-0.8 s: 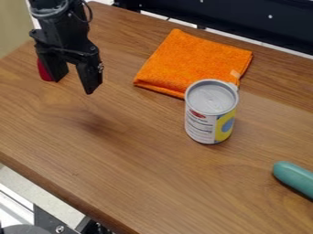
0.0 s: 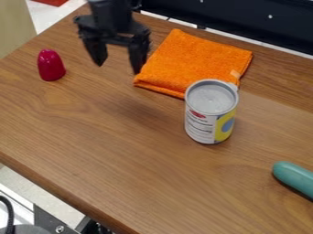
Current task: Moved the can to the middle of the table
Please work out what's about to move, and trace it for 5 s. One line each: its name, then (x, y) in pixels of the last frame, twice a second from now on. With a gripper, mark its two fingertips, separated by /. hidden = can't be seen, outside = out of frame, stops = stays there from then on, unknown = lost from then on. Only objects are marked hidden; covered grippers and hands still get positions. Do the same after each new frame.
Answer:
can with yellow and white label: (211, 111) (211, 111) (211, 111) (211, 111) (204, 118) (186, 125) (154, 127) (118, 125) (98, 125) (85, 124) (85, 124)
black robot gripper: (100, 66)/(136, 74) (150, 63)/(184, 77) (201, 60)/(231, 81) (229, 75)/(256, 101) (221, 97)/(243, 127) (199, 107)/(217, 138) (168, 111)/(182, 141) (133, 110)/(147, 141) (117, 105)/(132, 135) (114, 96)/(131, 125) (131, 84)/(153, 111)

